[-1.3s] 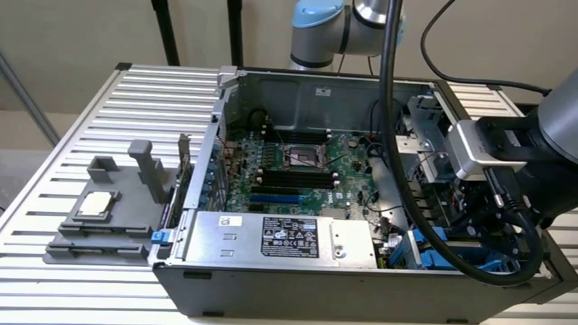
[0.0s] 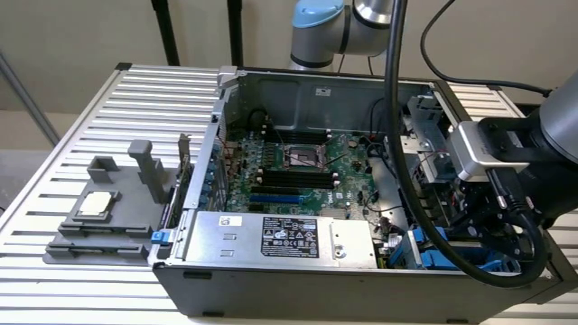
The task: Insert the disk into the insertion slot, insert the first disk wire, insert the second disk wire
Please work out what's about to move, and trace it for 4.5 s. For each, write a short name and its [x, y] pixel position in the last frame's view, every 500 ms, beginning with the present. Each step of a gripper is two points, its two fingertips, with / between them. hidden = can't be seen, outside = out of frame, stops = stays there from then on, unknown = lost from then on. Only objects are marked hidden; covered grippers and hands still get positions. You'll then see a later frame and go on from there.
gripper: [460, 224]/[462, 229] [460, 224]/[461, 229] [459, 225]/[461, 230] [458, 225]/[460, 230] [458, 226]/[460, 231] [458, 226]/[460, 231] [457, 222]/[461, 234] [461, 218]/[465, 230] [454, 216]/[458, 228] [449, 215]/[453, 227]

